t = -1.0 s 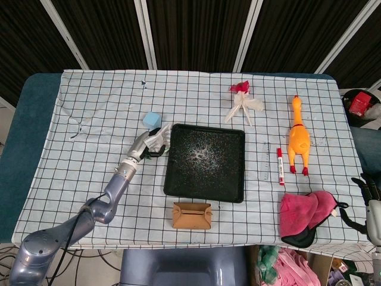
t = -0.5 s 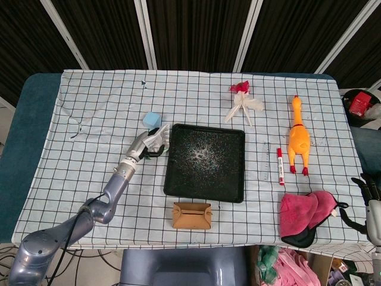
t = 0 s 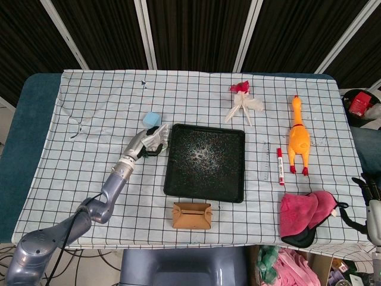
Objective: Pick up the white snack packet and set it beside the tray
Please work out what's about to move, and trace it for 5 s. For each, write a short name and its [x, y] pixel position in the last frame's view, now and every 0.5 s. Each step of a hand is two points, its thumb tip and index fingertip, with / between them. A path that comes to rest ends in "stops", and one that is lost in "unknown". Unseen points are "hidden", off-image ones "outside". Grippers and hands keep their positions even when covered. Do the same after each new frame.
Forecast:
white snack packet: [157, 139] [146, 132] [163, 133] [176, 132] [176, 132] [173, 131] [175, 130] [177, 130] [182, 132] [181, 128] [177, 122]
left robot hand: [162, 144]/[159, 127] [150, 137]/[149, 120] [163, 137]/[170, 122] [173, 139]/[184, 125] [176, 139]/[187, 127] [177, 139]/[188, 129] [179, 138]/[191, 129] [182, 139]/[193, 130] [186, 140]/[197, 131] [185, 135]/[196, 125] [179, 128]/[189, 113]
right robot hand: [341, 209]/[352, 179] [341, 209]/[352, 179] [345, 208]/[358, 178] [349, 209]/[363, 179] [351, 208]/[368, 179] [352, 208]/[370, 179] [353, 208]/[372, 179] [354, 208]/[373, 179] stops

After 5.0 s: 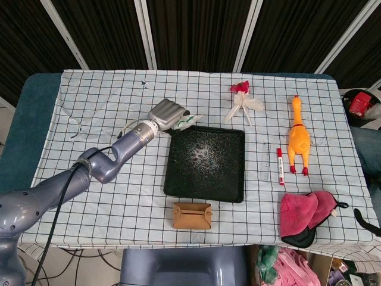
white snack packet: [177, 122] [157, 119] [151, 127] [155, 134] [161, 139] [163, 141] [161, 142] stops
left robot hand: [179, 128]/[189, 113] [162, 123]/[166, 106] [157, 127]/[154, 111] [161, 133]/[157, 119] [167, 138]/[163, 124] [168, 141]/[166, 126] [167, 142]/[165, 127] [166, 144]/[166, 125] [164, 149]/[165, 127] [157, 155]/[163, 134] [145, 162]/[153, 141]

